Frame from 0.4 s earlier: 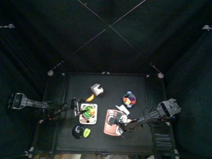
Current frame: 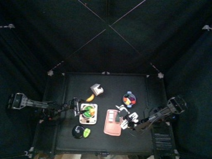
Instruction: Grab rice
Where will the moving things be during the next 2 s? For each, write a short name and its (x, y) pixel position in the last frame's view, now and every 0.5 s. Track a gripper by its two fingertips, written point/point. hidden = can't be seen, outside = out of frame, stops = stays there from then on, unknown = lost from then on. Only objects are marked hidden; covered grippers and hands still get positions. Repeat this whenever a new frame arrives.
right gripper: (121, 119)/(128, 114) (131, 120)/(139, 116) (132, 121)/(140, 118) (133, 122)/(141, 119) (134, 122)/(142, 120)

